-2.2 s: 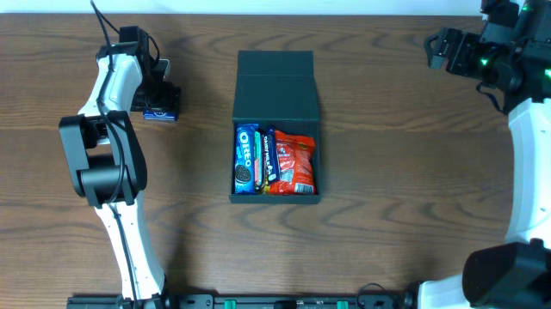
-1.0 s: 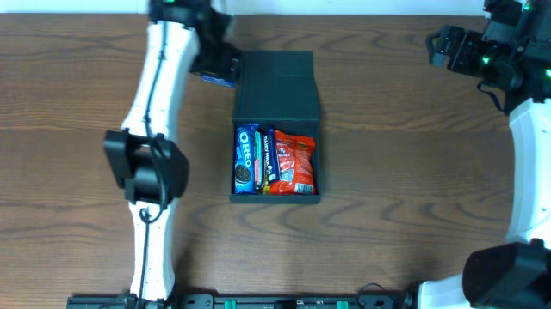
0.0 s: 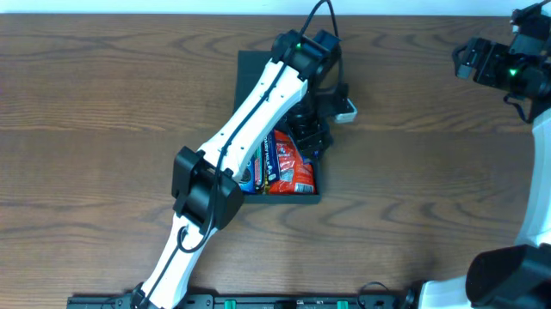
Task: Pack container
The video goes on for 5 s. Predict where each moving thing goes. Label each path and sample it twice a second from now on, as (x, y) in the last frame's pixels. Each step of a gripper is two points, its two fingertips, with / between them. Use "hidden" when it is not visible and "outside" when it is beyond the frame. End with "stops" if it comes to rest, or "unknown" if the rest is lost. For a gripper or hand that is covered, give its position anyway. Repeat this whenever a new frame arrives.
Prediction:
blue Eclipse gum pack: (306, 152) (301, 164) (301, 169) (309, 175) stops
dark green box with hinged lid: (275, 128) (275, 128) (275, 128) (275, 128) (275, 128) (275, 128) (275, 128) (275, 128) (276, 128) (276, 122) (276, 112)
robot's left gripper: (311, 126)/(320, 152) (312, 144)/(308, 170) (310, 144)/(304, 175) (313, 132)/(312, 165) (281, 70)/(281, 71) (197, 33)/(197, 33) (218, 74)/(218, 74) (229, 86)/(229, 86) (235, 87)/(235, 87) (241, 87)/(241, 86) (237, 68)/(238, 68)
robot's right gripper: (454, 52)/(497, 63) (452, 51)/(495, 63) (453, 50)/(496, 61) (454, 47)/(498, 58) (432, 51)/(458, 57) (362, 67)/(379, 70) (342, 90)/(342, 90) (324, 104)/(324, 104) (316, 101)/(316, 101) (311, 91)/(311, 91) (312, 81)/(312, 81)

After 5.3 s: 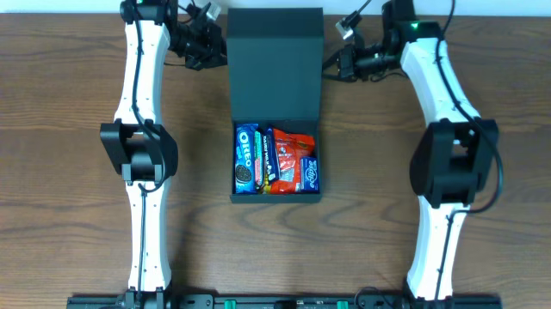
dark green box with hinged lid: (275, 106) (277, 113) (277, 129) (276, 149) (275, 161) stops
robot's left gripper: (237, 54)/(238, 53) (241, 43)/(241, 43) (235, 33)/(235, 33) (231, 32)/(231, 32) (184, 1)/(185, 1) outside (99, 135)/(101, 136) (85, 185)/(126, 191) (106, 210)/(163, 217) (97, 215)/(155, 218) (120, 189)/(170, 189)
robot's right gripper: (317, 71)/(317, 71) (324, 77)/(324, 77) (336, 87)/(336, 87) (336, 90)/(336, 90) (347, 15)/(347, 15) outside (368, 100)/(368, 100) (361, 172)/(380, 159) (349, 180)/(391, 152) stops

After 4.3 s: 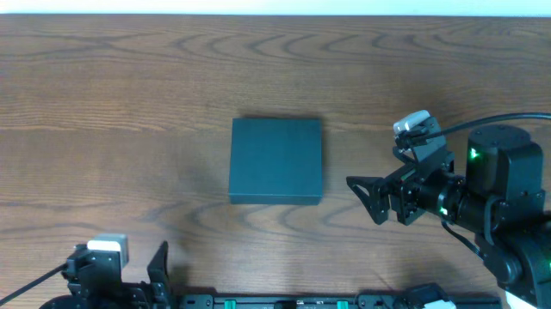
robot's left gripper: (107, 226)/(162, 231) (110, 196)/(163, 196) (127, 182)/(174, 181) (137, 177)/(182, 177) stops
robot's right gripper: (349, 180)/(391, 152) (349, 180)/(391, 152) (349, 180)/(391, 152) (349, 180)/(391, 152) (349, 180)/(391, 152) (348, 182)/(390, 153) (370, 194)/(418, 163) (366, 222)/(410, 199) (357, 225)/(396, 207) stops

